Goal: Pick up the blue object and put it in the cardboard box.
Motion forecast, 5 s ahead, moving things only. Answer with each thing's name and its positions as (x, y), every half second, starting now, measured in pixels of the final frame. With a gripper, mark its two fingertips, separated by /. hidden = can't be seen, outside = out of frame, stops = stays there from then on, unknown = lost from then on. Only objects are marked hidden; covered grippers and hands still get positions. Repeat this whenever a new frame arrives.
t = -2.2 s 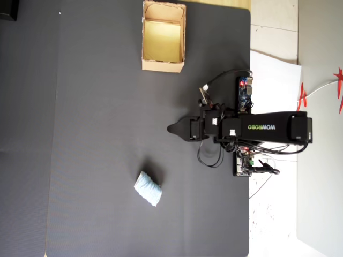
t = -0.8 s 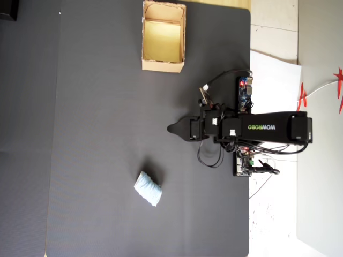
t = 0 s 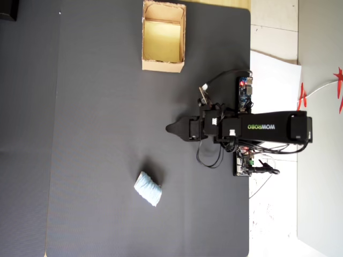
light blue yarn spool: (148, 189) (148, 189) (148, 189) (148, 189) (148, 189) (148, 189) (148, 189) (147, 191) (147, 192) (145, 188) (145, 175)
black robot gripper: (166, 128)/(169, 128) (164, 128)/(169, 128) (164, 130)/(170, 130) (161, 133)/(167, 133) (158, 142)/(166, 142) (157, 157)/(168, 157) (154, 170)/(168, 169) (147, 180)/(161, 176) (140, 190)/(155, 183) (135, 189)/(149, 183) (135, 172)/(149, 170)

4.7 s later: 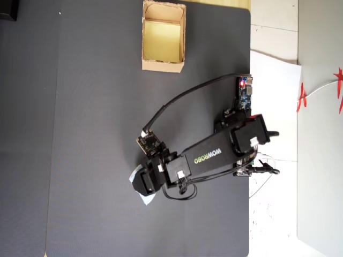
light blue yarn spool: (143, 185) (146, 166) (147, 125) (153, 68) (161, 40) (167, 41) (166, 43) (162, 50) stops
black robot gripper: (133, 184)/(147, 180) (137, 161)/(150, 161) (140, 115)/(151, 119) (153, 53)/(160, 69) (163, 25)/(167, 46) (171, 27)/(173, 47) (175, 24)/(175, 48) (175, 20)/(175, 46) (166, 20)/(167, 45) (155, 33)/(159, 53) (152, 76)/(158, 87)

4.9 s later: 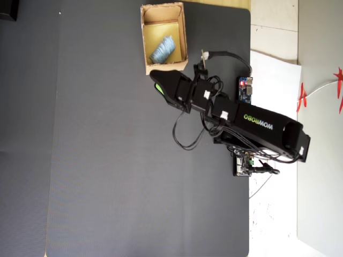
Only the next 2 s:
black robot gripper: (150, 72)/(156, 84) (159, 91)/(165, 99) (165, 107)/(169, 109) (167, 112)/(171, 113) (168, 113)/(171, 114)

